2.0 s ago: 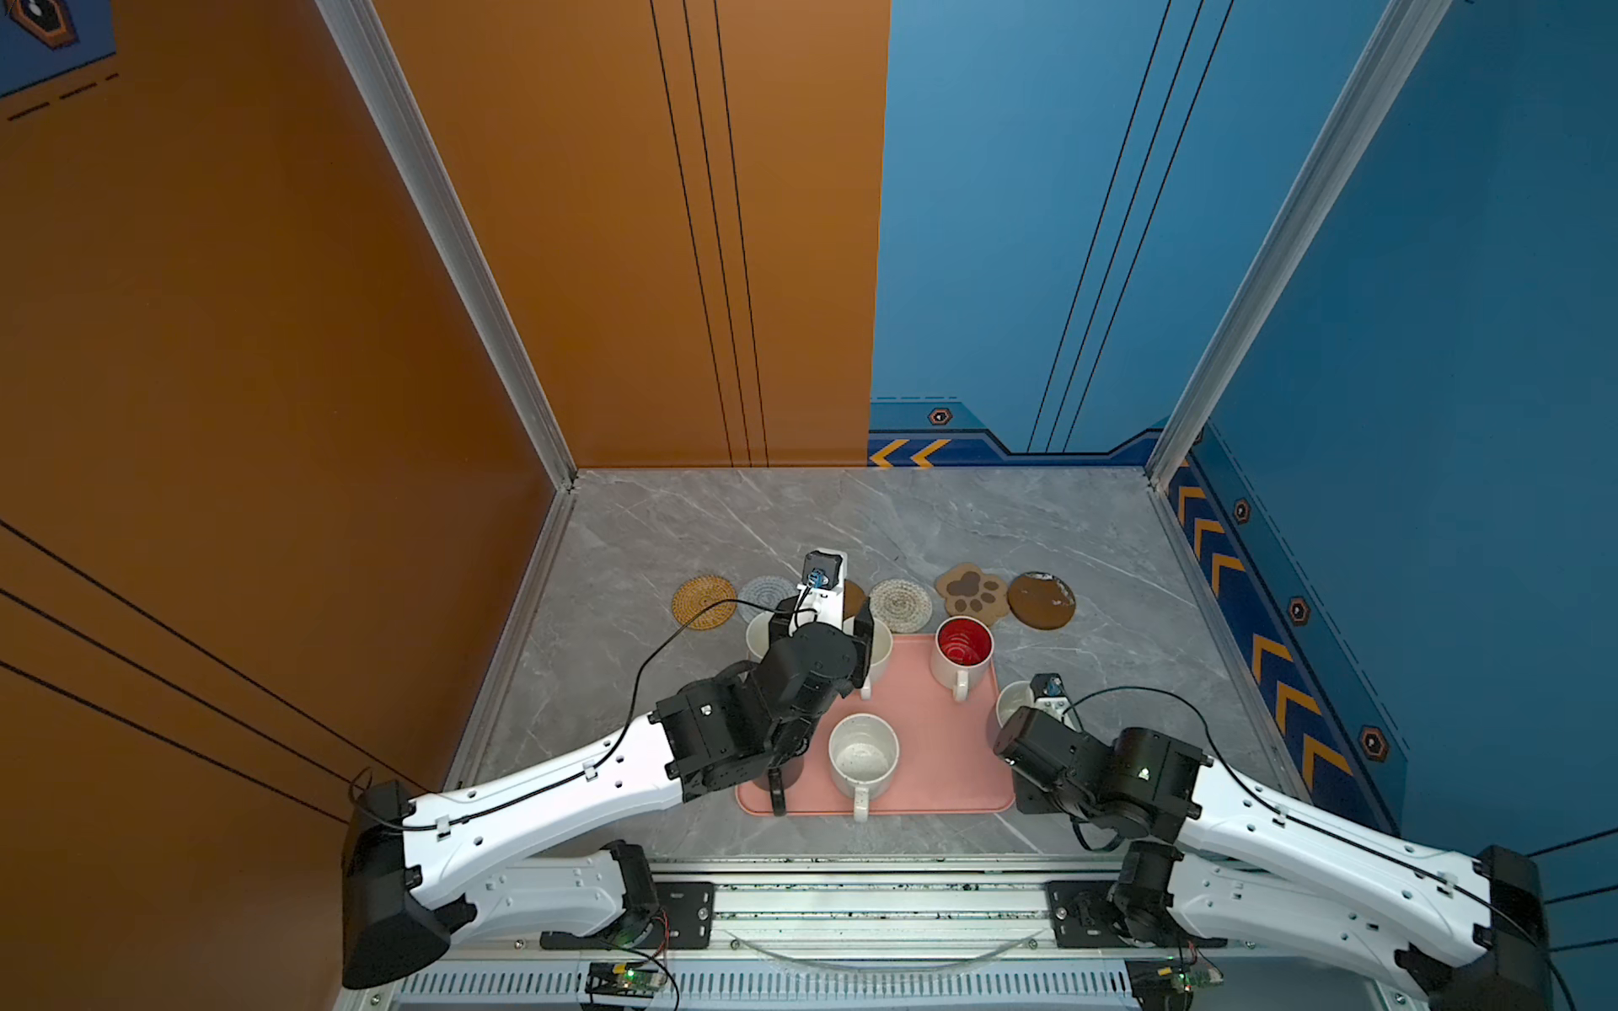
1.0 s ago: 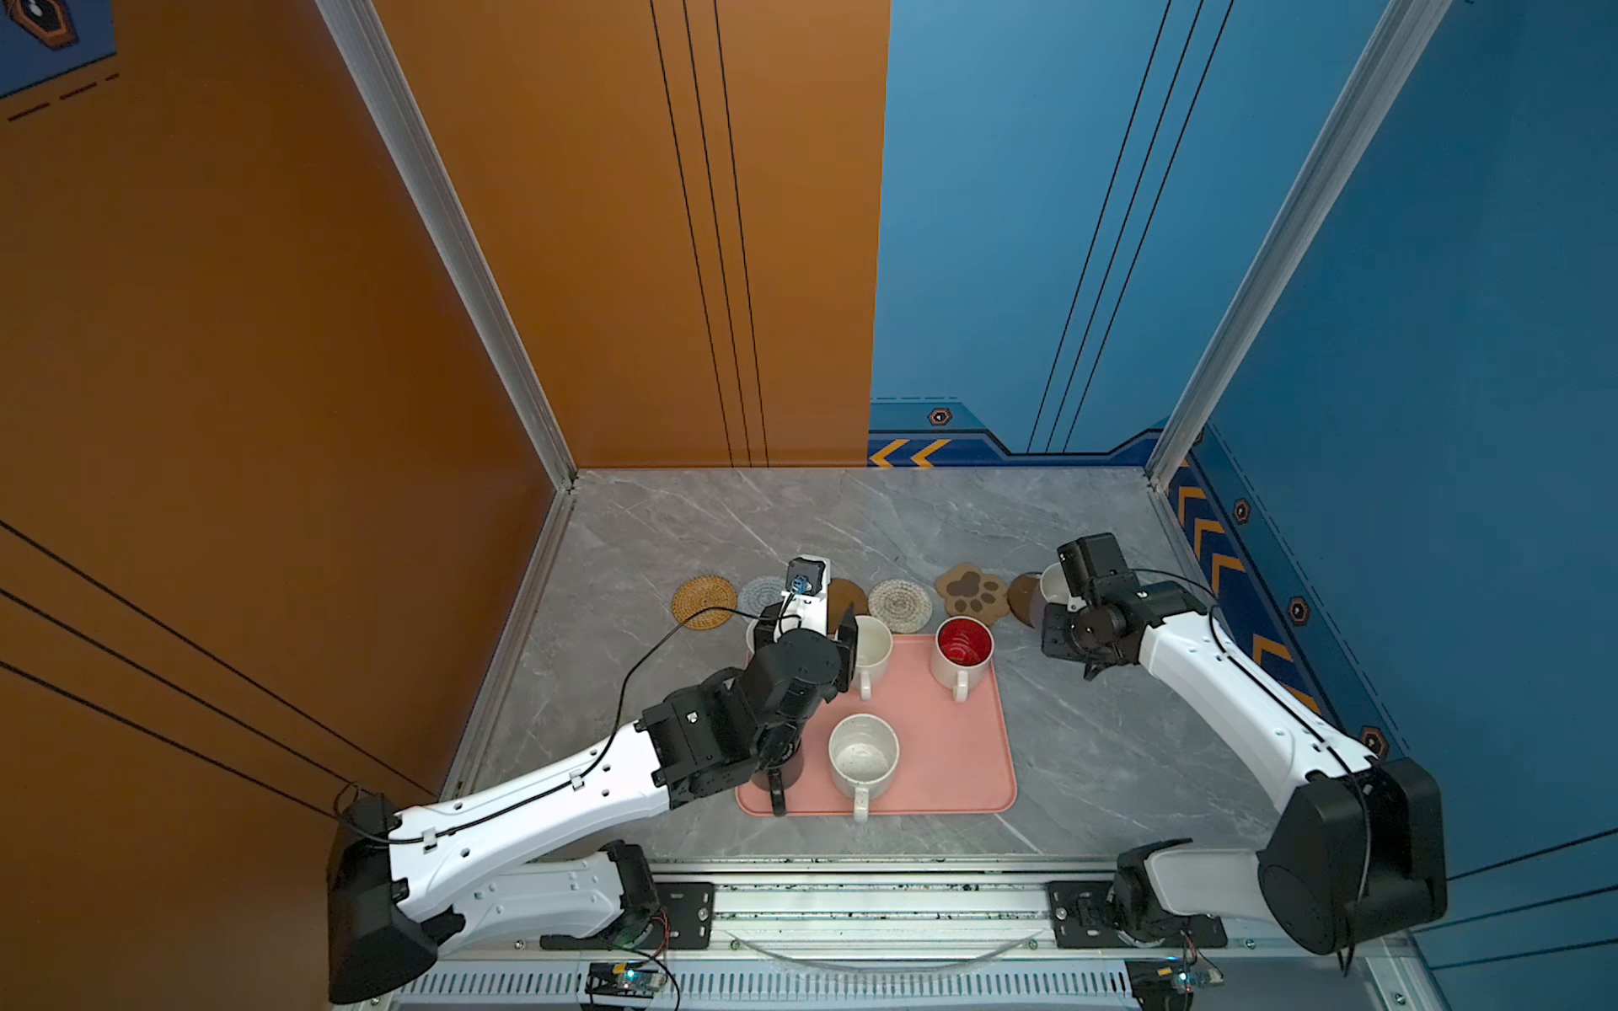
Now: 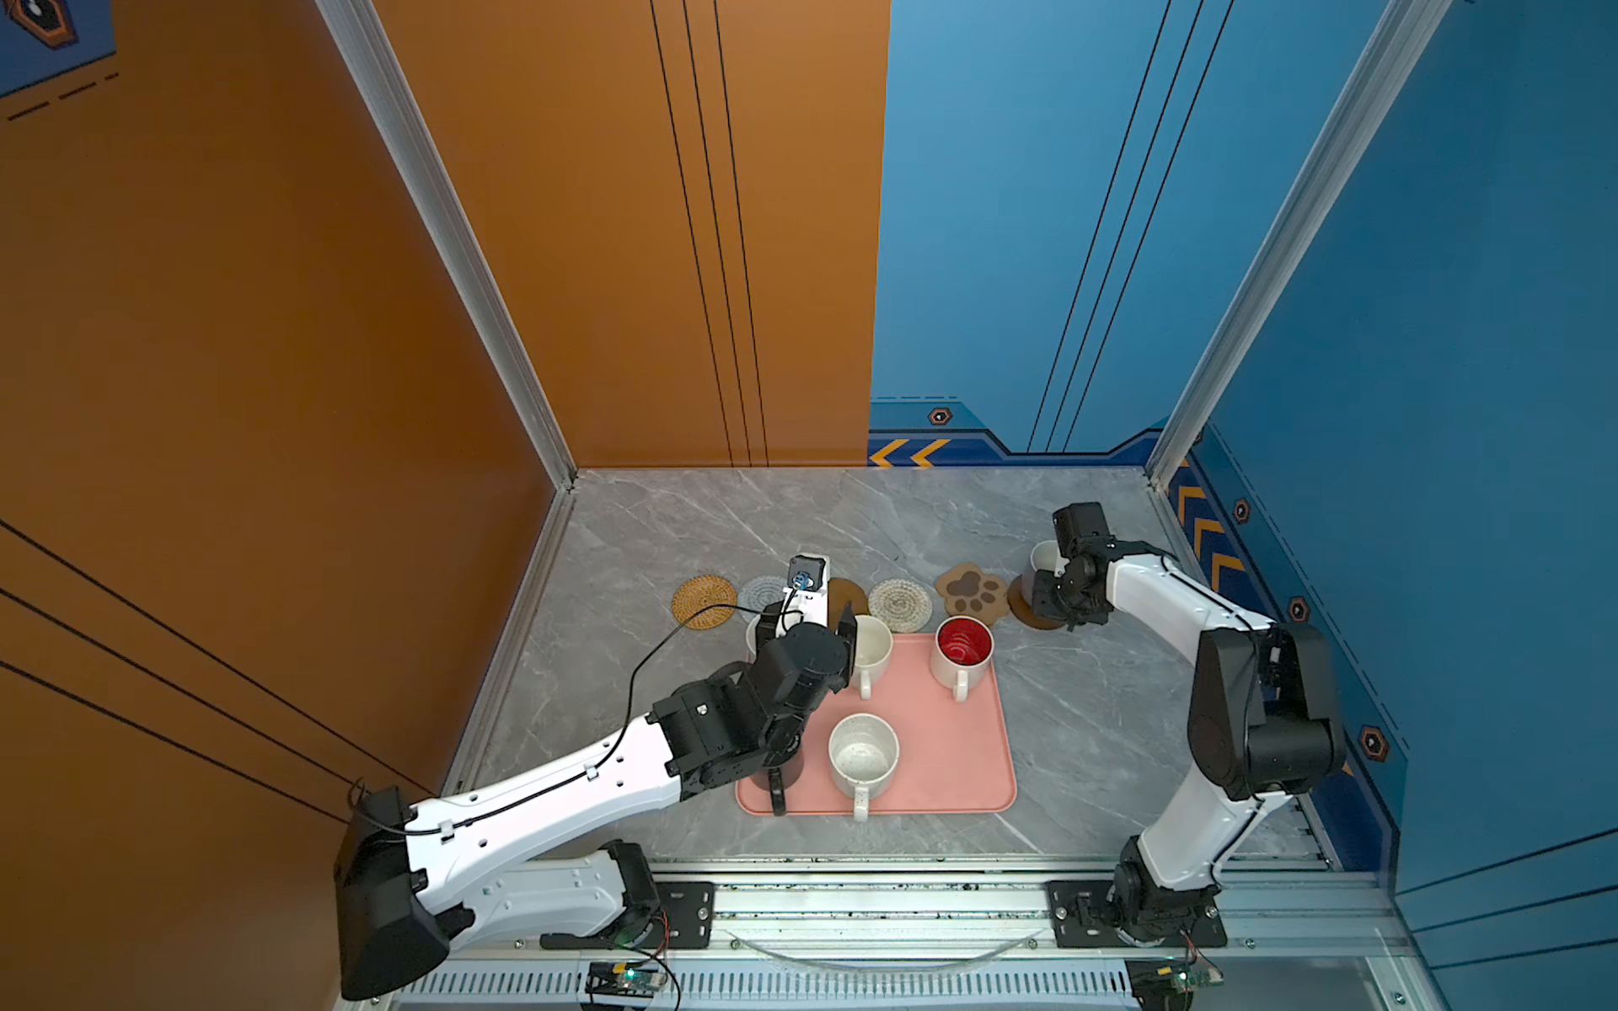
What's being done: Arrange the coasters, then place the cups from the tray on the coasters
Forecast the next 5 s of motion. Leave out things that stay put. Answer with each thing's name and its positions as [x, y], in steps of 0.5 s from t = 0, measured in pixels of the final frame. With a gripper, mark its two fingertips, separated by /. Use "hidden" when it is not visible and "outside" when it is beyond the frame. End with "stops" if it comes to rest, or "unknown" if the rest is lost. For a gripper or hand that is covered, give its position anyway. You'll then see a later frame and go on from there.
robot's left gripper: [804, 598]/[849, 606] [805, 598]/[849, 606] [805, 598]/[849, 606] [804, 598]/[849, 606] [803, 597]/[848, 605] [800, 600]/[847, 608] [769, 626]/[817, 632] [759, 677]/[804, 683] [758, 740]/[803, 744] [743, 776]/[788, 774] [749, 782]/[789, 777]
robot's right gripper: [1049, 609]/[1056, 610] [1048, 608]/[1055, 609] [1048, 610]/[1055, 611] [1048, 612]/[1054, 613] [1039, 611]/[1060, 614] [1046, 608]/[1080, 615] [1024, 576]/[1063, 586] [999, 569]/[1039, 577] [993, 567]/[1032, 575] stops

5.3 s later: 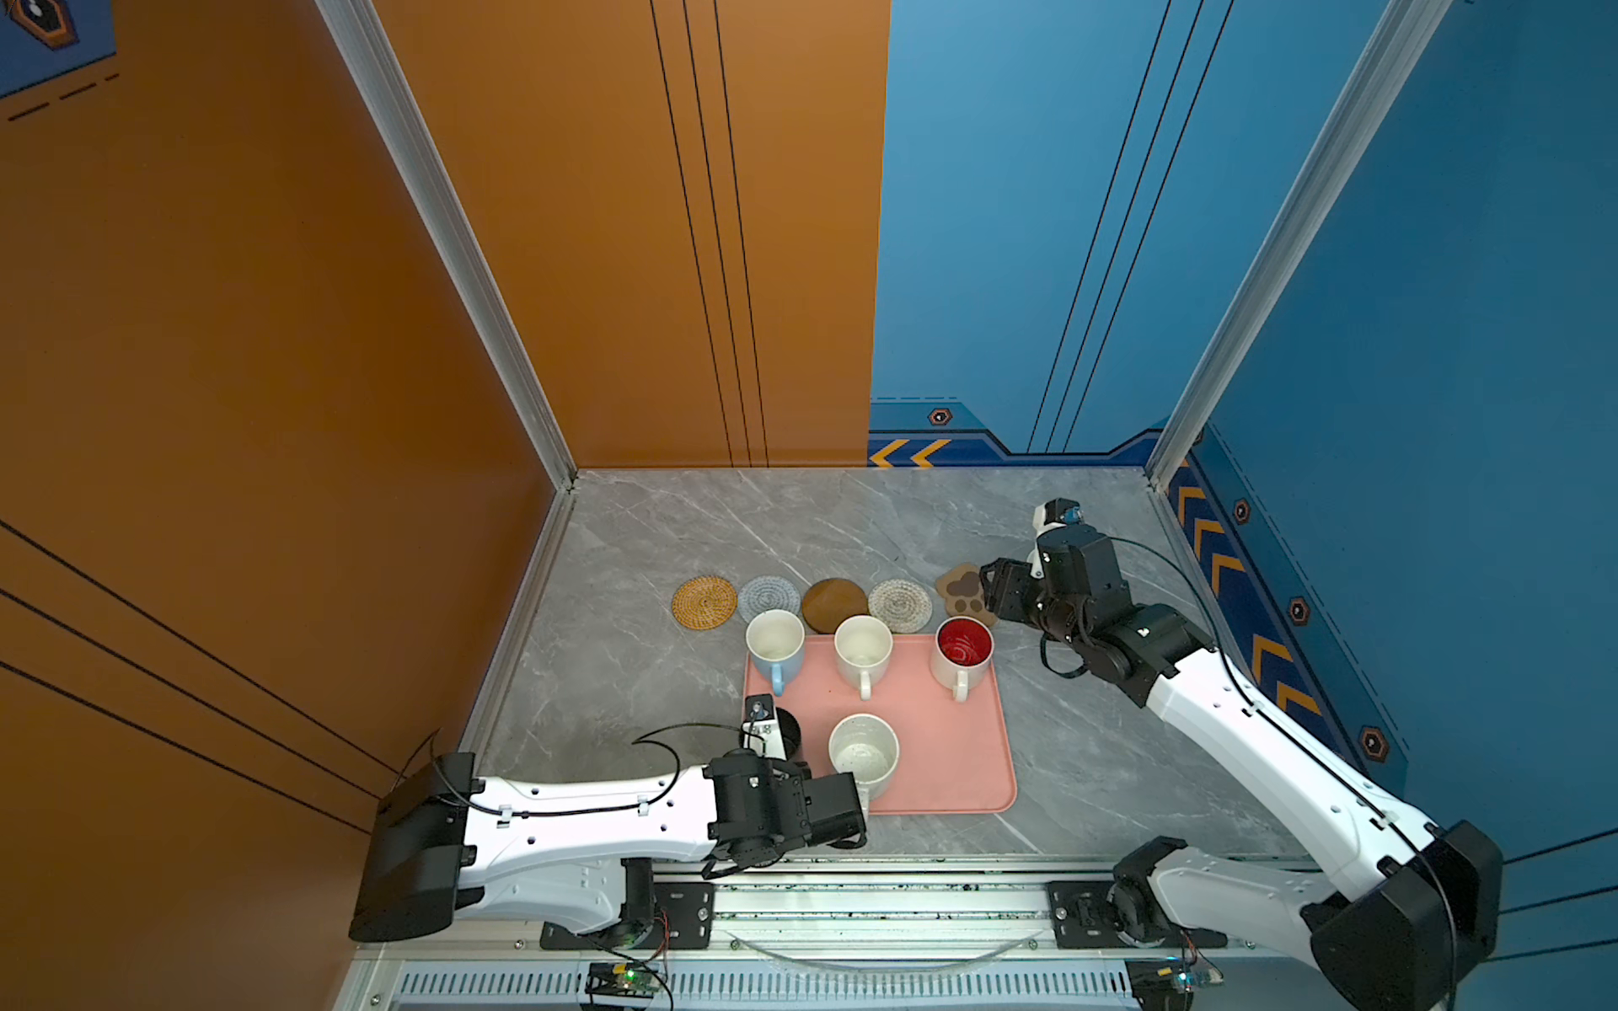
black mug: [779, 753] [779, 753] [778, 751] [775, 743] [784, 739] [781, 712] [767, 673] [754, 635] [723, 609] hidden hidden
robot's left gripper: [755, 785]/[793, 780] [757, 785]/[788, 779] [765, 787]/[788, 783] [772, 786]/[782, 784] [781, 788]/[792, 787] [784, 776]/[795, 776] [787, 750]/[798, 750] [756, 689]/[768, 689] [700, 645]/[711, 643] [694, 630]/[704, 627] [703, 625]/[712, 622]

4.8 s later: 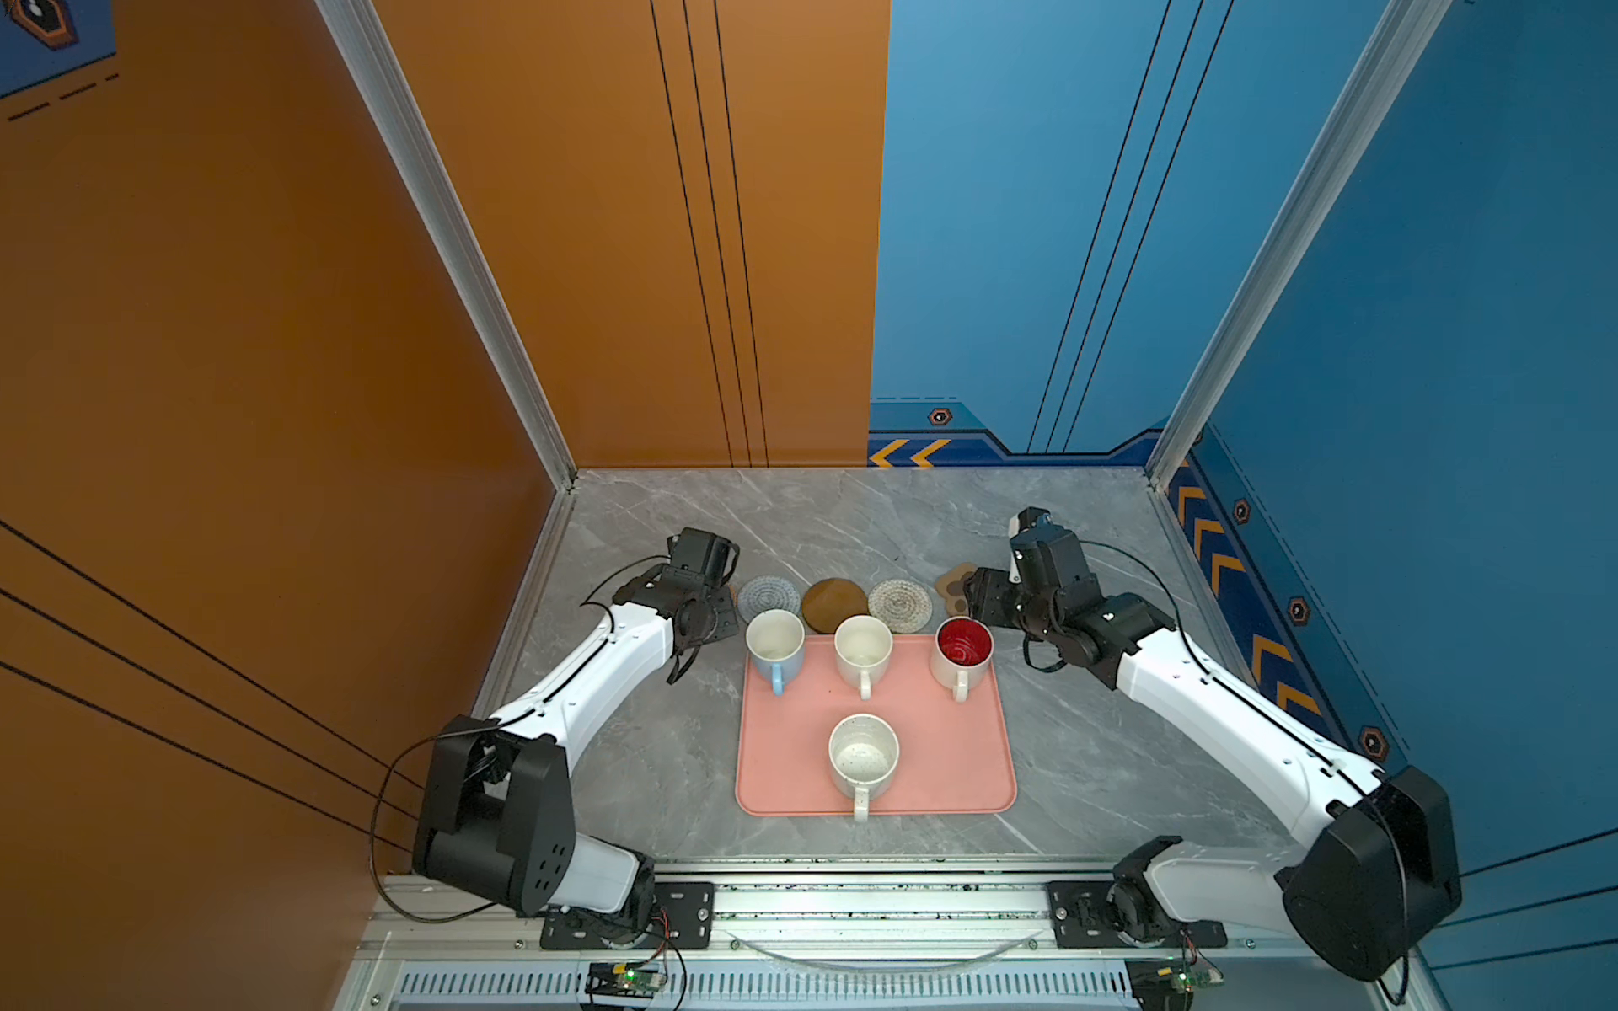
robot's left gripper: [701, 623]/[710, 620] [705, 621]/[714, 618] [703, 609]/[712, 607] [705, 612]/[713, 610] [705, 612]/[714, 610] [702, 613]/[718, 608] [690, 597]/[723, 588] [694, 579]/[732, 570] [744, 610]/[785, 611] [776, 630]/[819, 636] [787, 639]/[828, 648]
robot's right gripper: [968, 586]/[1007, 592] [967, 587]/[1005, 592] [964, 584]/[1003, 589] [964, 583]/[1002, 588] [963, 583]/[1002, 588] [963, 584]/[1001, 589] [960, 585]/[998, 590] [949, 588]/[989, 590] [958, 608]/[1002, 605] [963, 658]/[1008, 654] [951, 673]/[993, 669]

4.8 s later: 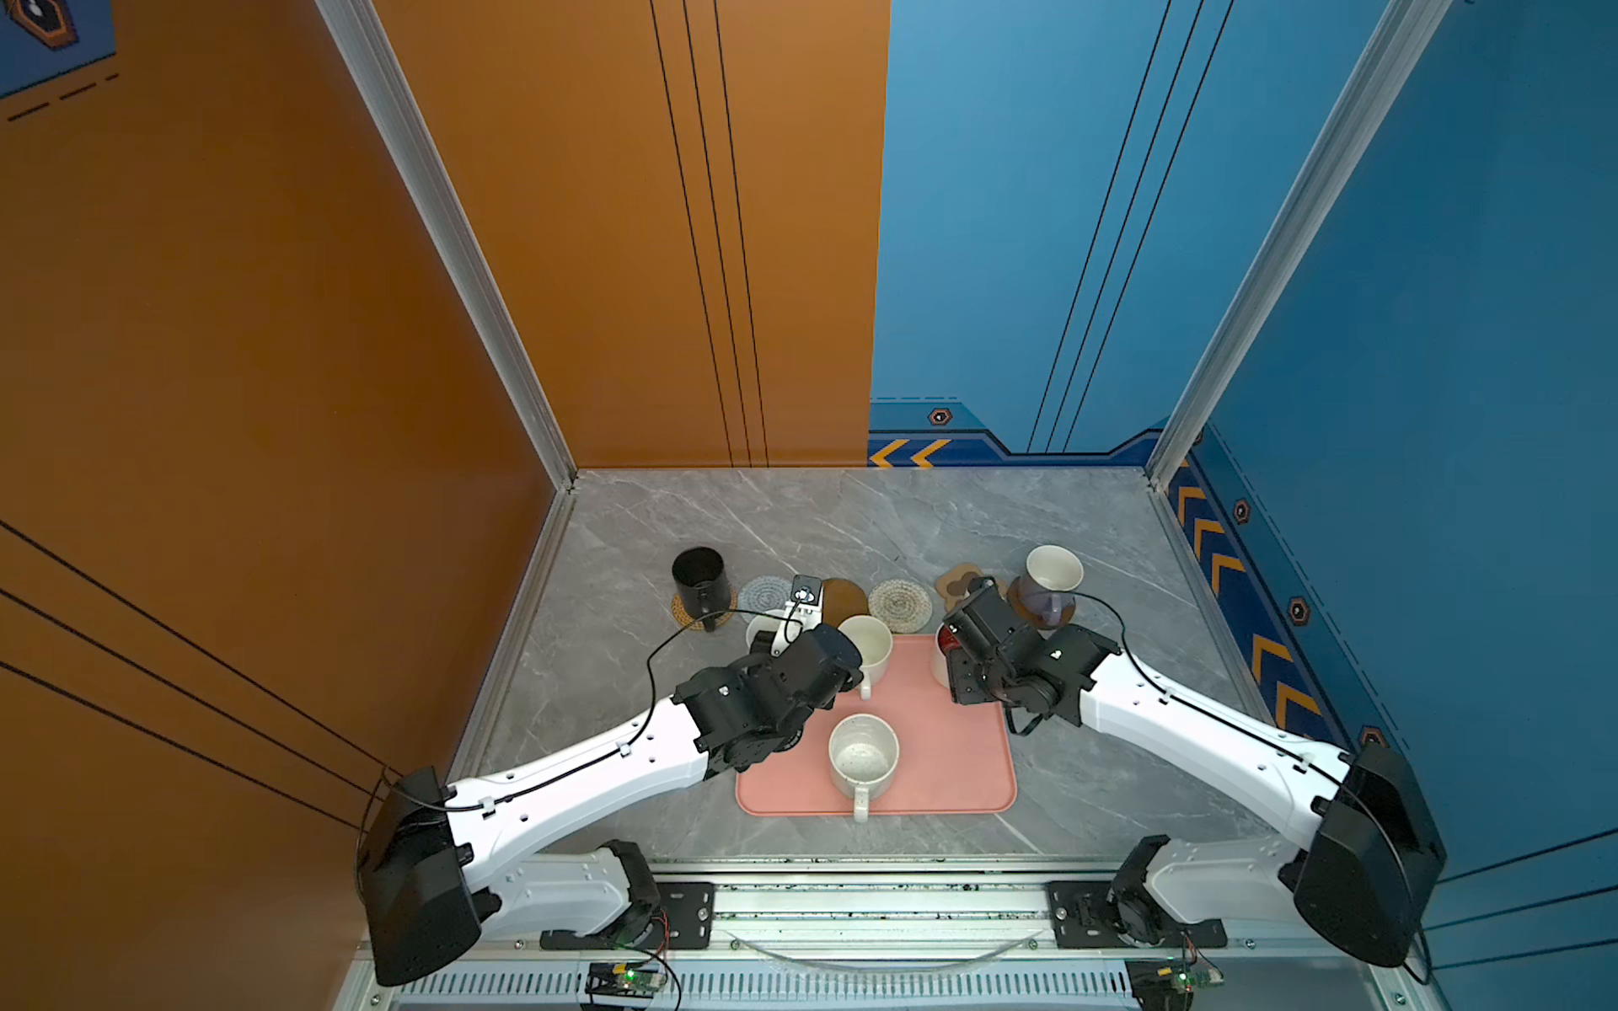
white mug with red interior: [961, 652] [961, 652] hidden hidden hidden hidden hidden [981, 614] [991, 596] [985, 583] [981, 579]
robot's right gripper: [954, 672]/[997, 667] [950, 681]/[989, 678] [945, 684]/[977, 683] [952, 684]/[980, 684] [957, 684]/[976, 685] [963, 685]/[971, 685] [972, 683]/[979, 683] [983, 658]/[990, 657] [998, 633]/[1006, 633] [985, 616]/[991, 615] [981, 611]/[988, 610]

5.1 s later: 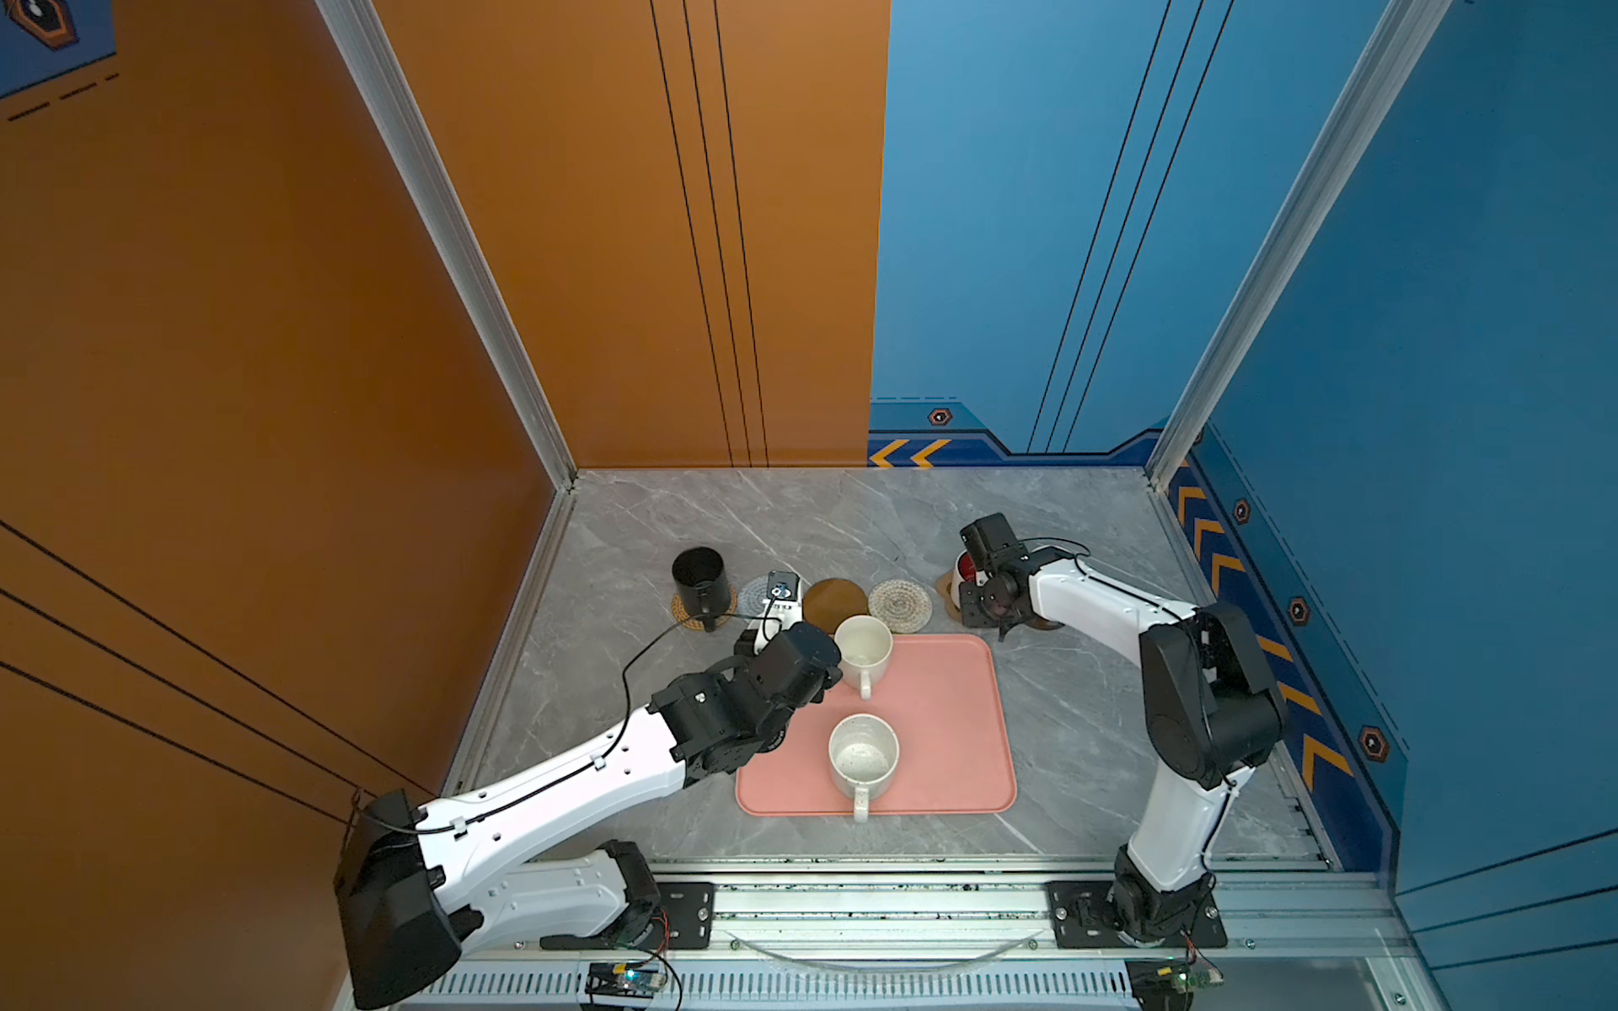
robot's left gripper: [775, 632]/[815, 636] [775, 632]/[815, 636] [776, 633]/[816, 637] [776, 633]/[816, 637] [760, 650]/[803, 656] [745, 672]/[789, 678] [743, 672]/[784, 674] [758, 671]/[796, 671] [762, 675]/[791, 674] [771, 676]/[787, 675] [776, 674]/[784, 674]
robot's right gripper: [981, 612]/[988, 611] [981, 611]/[988, 611] [973, 611]/[991, 610] [965, 611]/[996, 610] [967, 575]/[1007, 575] [955, 557]/[997, 561] [952, 564]/[994, 567] stops

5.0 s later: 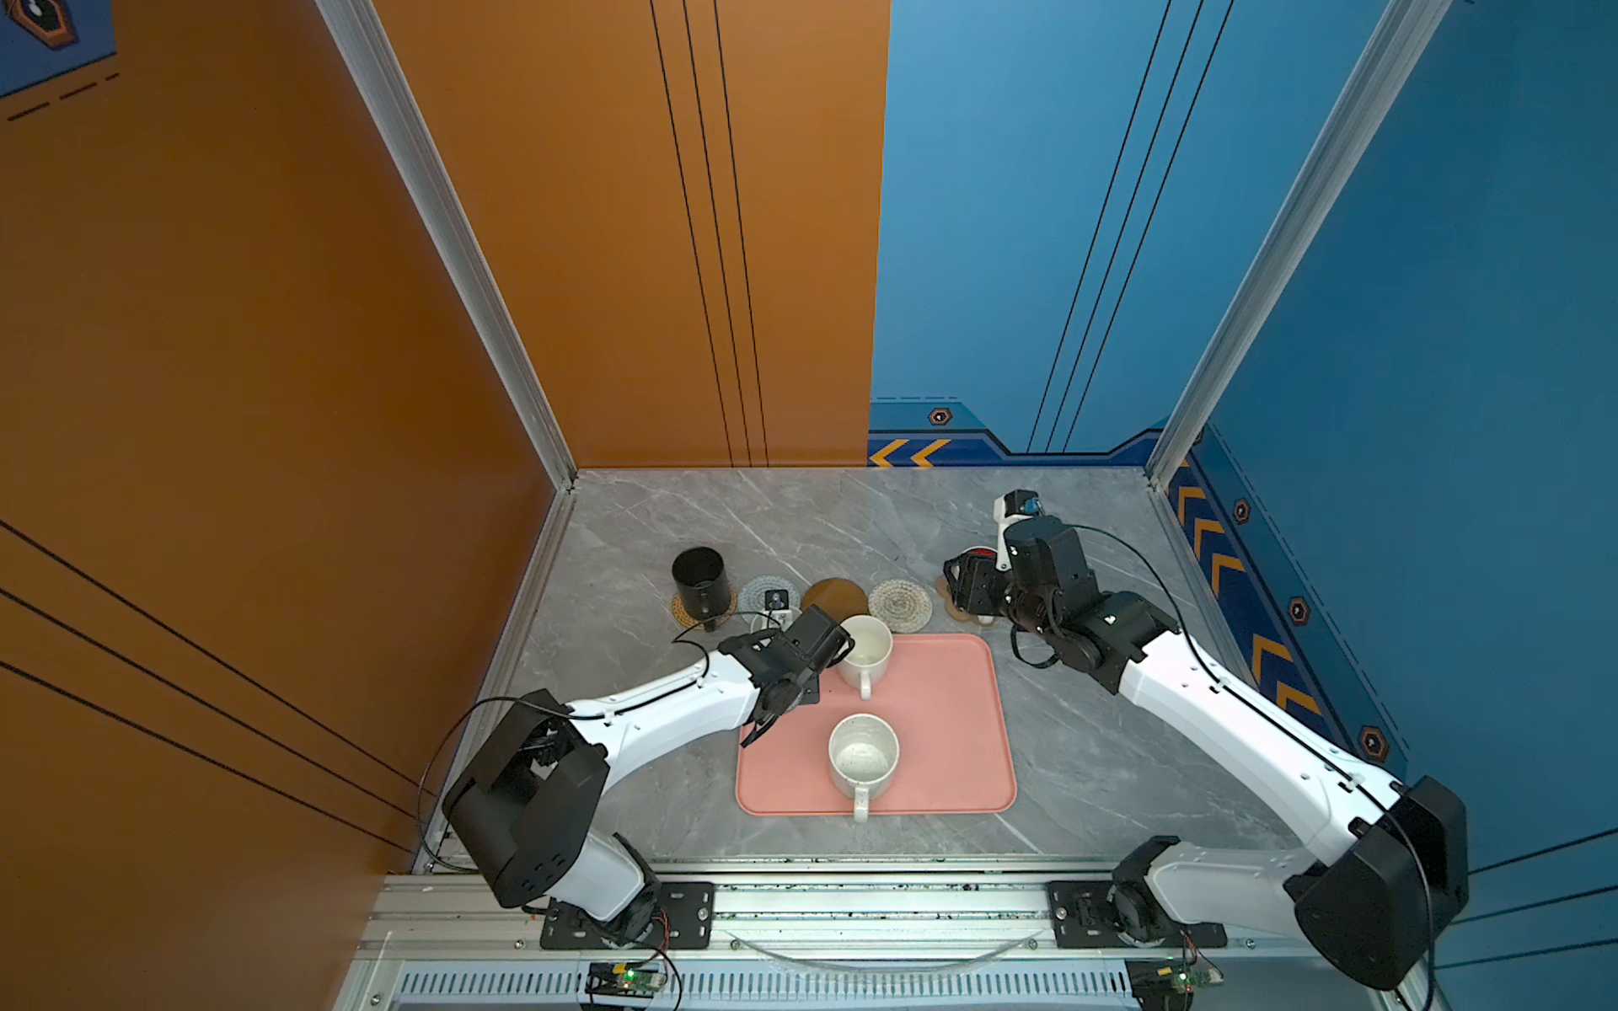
light blue mug with white interior: [776, 647] [774, 627] hidden hidden hidden hidden hidden hidden hidden [769, 579] [769, 579]
robot's left gripper: [777, 674]/[784, 674] [776, 652]/[784, 651] [757, 617]/[765, 617] [766, 613]/[773, 612] [766, 614]/[773, 613] [765, 612]/[772, 611] [764, 611]/[772, 610] [752, 610]/[784, 608] [752, 584]/[789, 581] [764, 603]/[805, 602] [756, 618]/[797, 617]
robot's right gripper: [949, 567]/[989, 570] [948, 568]/[987, 571] [948, 568]/[987, 572] [947, 569]/[986, 573] [947, 571]/[986, 574] [947, 571]/[986, 575] [948, 570]/[987, 574] [948, 570]/[987, 574] [945, 573]/[984, 576] [939, 578]/[978, 580] [907, 657]/[947, 643]

